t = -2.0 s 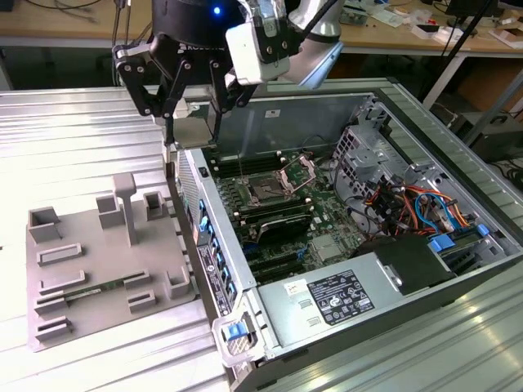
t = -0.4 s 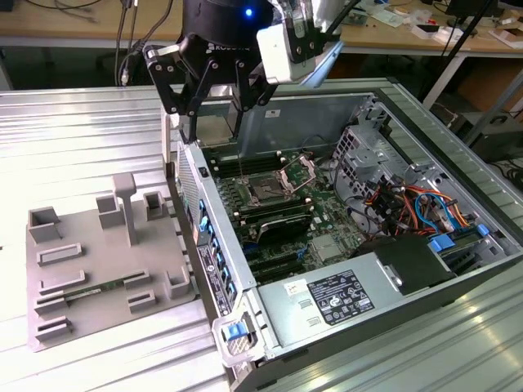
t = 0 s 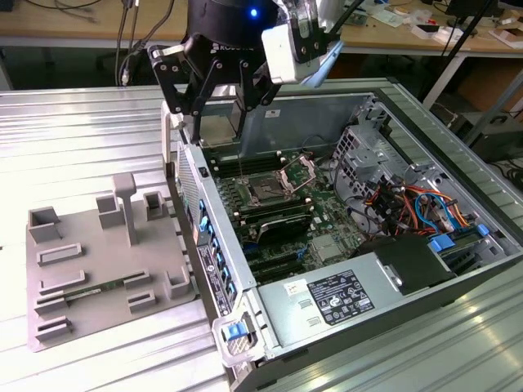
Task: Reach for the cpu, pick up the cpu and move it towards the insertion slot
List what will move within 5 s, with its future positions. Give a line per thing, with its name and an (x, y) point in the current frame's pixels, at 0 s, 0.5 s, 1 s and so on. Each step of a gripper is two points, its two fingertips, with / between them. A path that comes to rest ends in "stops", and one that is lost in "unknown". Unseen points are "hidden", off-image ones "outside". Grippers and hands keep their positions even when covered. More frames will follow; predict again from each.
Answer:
square silver CPU: (217, 131) (222, 130) (227, 130) (233, 129) (237, 129) (241, 128) (247, 128) (253, 127) (257, 126) (260, 124) (264, 124)
gripper: (233, 130)/(196, 135) (238, 130)/(202, 134) (243, 129)/(208, 134) (248, 129)/(213, 133) (252, 128)/(217, 133) (256, 128)/(222, 132) (261, 128)/(227, 132) (266, 127)/(233, 131) (271, 127)/(238, 131) (272, 123)/(240, 127) (276, 123)/(244, 127)

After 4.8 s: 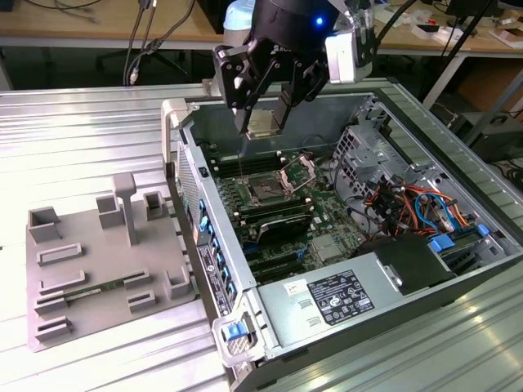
square silver CPU: (262, 124) (267, 123) (272, 123) (277, 123) (282, 123) (287, 122) (292, 122) (297, 122) (303, 121) (307, 121) (313, 121)
gripper: (275, 123)/(243, 127) (279, 123)/(247, 127) (285, 123)/(254, 127) (289, 123)/(258, 127) (295, 122)/(265, 126) (299, 122)/(270, 126) (304, 122)/(275, 125) (308, 122)/(279, 125) (312, 121)/(284, 125) (318, 121)/(290, 124) (323, 120)/(295, 124)

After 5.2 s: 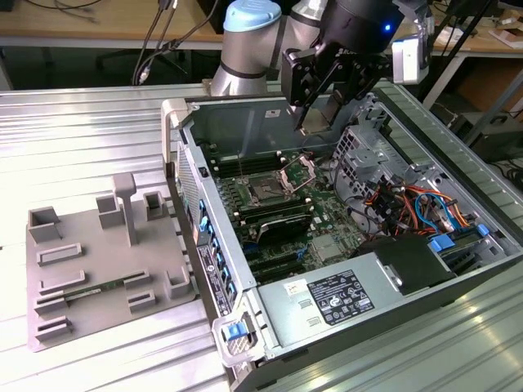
square silver CPU: (315, 121) (318, 120) (321, 120) (325, 120) (329, 119) (333, 119) (337, 119) (340, 118) (344, 118) (347, 118) (350, 118)
gripper: (324, 120)/(296, 124) (327, 120)/(299, 123) (331, 120)/(304, 123) (335, 119)/(308, 123) (338, 119)/(312, 122) (342, 119)/(316, 122) (346, 118)/(320, 122) (349, 118)/(323, 121) (351, 118)/(326, 121) (355, 118)/(330, 121) (359, 117)/(334, 120)

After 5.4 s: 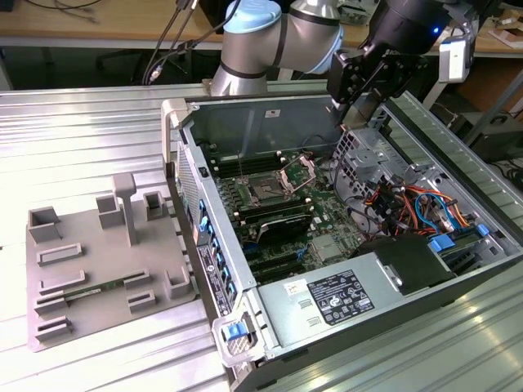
square silver CPU: (353, 118) (356, 117) (359, 117) (362, 117) (365, 116) (369, 116) (373, 116) (376, 116) (378, 115) (382, 115) (385, 115)
gripper: (361, 117)/(336, 120) (364, 117)/(339, 120) (366, 117)/(342, 119) (369, 116)/(345, 119) (373, 116)/(349, 119) (376, 116)/(353, 118) (380, 115)/(357, 118) (383, 115)/(360, 118) (385, 115)/(362, 118) (388, 115)/(365, 117) (391, 114)/(368, 117)

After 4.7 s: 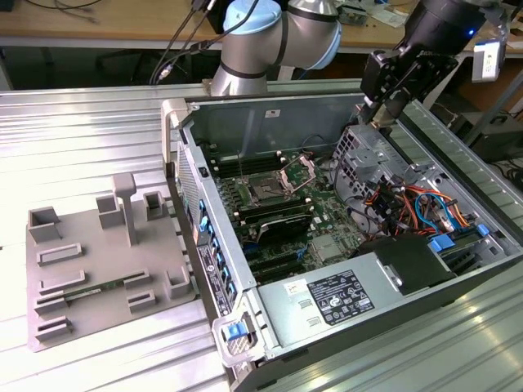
square silver CPU: (383, 115) (386, 115) (389, 115) (392, 115) (395, 114) (398, 114) (400, 114) (402, 114) (405, 114) (407, 113) (409, 113)
gripper: (389, 114)/(366, 117) (392, 114)/(369, 117) (395, 114)/(373, 117) (398, 114)/(376, 116) (401, 113)/(379, 116) (403, 113)/(382, 116) (406, 113)/(384, 116) (408, 113)/(387, 115) (410, 112)/(390, 115) (413, 112)/(392, 115) (415, 112)/(394, 115)

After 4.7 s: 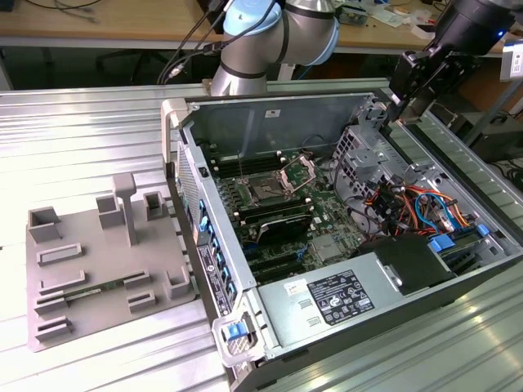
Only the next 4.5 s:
square silver CPU: (408, 113) (410, 113) (413, 113) (415, 113) (417, 112) (420, 112) (422, 112) (423, 112) stops
gripper: (414, 112)/(393, 115) (416, 112)/(396, 115) (419, 112)/(399, 114) (421, 112)/(401, 114) (423, 111)/(403, 114) (425, 111)/(405, 114) (427, 111)/(407, 113) (429, 111)/(410, 113) stops

